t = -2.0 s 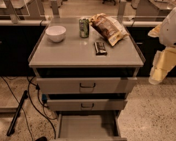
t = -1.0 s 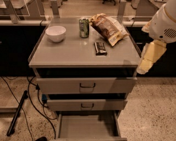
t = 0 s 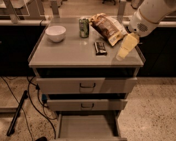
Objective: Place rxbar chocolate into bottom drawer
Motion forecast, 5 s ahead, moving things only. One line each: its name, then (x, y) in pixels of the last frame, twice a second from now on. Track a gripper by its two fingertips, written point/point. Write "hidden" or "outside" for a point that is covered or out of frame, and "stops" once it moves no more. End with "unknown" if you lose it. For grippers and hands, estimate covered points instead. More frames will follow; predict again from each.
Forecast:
yellow-fingered robot gripper: (119, 58)/(130, 27) (115, 58)/(126, 27) (112, 57)/(123, 28) (104, 56)/(116, 29) (95, 55)/(108, 29) (88, 55)/(101, 29) (83, 55)/(95, 30) (83, 57)/(93, 32) (83, 57)/(93, 32) (89, 56)/(100, 34) (96, 55)/(108, 36)

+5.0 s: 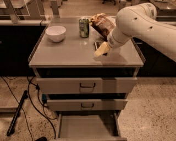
yellow-fingered robot gripper: (96, 55)/(108, 36) (97, 55)/(109, 36) (97, 56)/(109, 38) (98, 57)/(112, 39) (100, 57)/(115, 39) (100, 58)/(115, 39) (99, 59)/(114, 41) (97, 60)/(113, 42) (95, 60)/(111, 41) (93, 59)/(109, 41) (91, 59)/(106, 40)

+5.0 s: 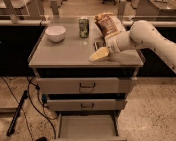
black chocolate rxbar: (100, 49) (100, 49) (100, 49) (100, 49) (99, 49) (98, 50) (97, 50) (97, 49) (94, 47) (93, 47) (95, 51)
yellow-fingered robot gripper: (91, 59)/(106, 40) (90, 59)/(105, 40) (89, 59)/(104, 40) (90, 58)/(105, 40) (92, 55)/(102, 44) (94, 52)/(98, 48) (93, 52)/(98, 48) (93, 52)/(97, 47) (91, 50)/(95, 43) (91, 50)/(94, 42) (93, 55)/(96, 46)

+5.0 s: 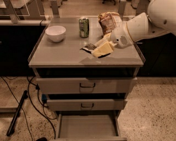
black chocolate rxbar: (95, 51) (99, 64) (100, 78) (101, 92) (103, 105) (104, 108) (104, 113) (102, 119) (101, 122) (95, 125) (93, 126)
yellow-fingered robot gripper: (93, 55)/(96, 46) (98, 69)/(99, 59) (100, 84)/(100, 73) (101, 98)/(101, 87) (104, 110)/(104, 100) (104, 115)/(104, 104) (104, 119)/(104, 109) (103, 125)/(103, 114) (102, 128)/(102, 118) (96, 130)/(95, 121) (93, 131)/(93, 122)

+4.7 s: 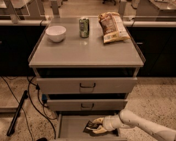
black chocolate rxbar: (93, 126) (92, 125) (91, 125) (90, 125) (89, 124) (89, 125) (89, 126) (88, 127) (87, 128) (87, 128) (87, 130)
yellow-fingered robot gripper: (93, 131)/(93, 122) (93, 131)/(93, 122) (92, 130)/(92, 121) (90, 130)/(90, 121) (89, 129)/(89, 120) (89, 129)/(90, 121) (89, 130)/(89, 122) (88, 131)/(88, 123) (87, 132)/(87, 125) (87, 132)/(87, 125) (89, 136)/(88, 121)

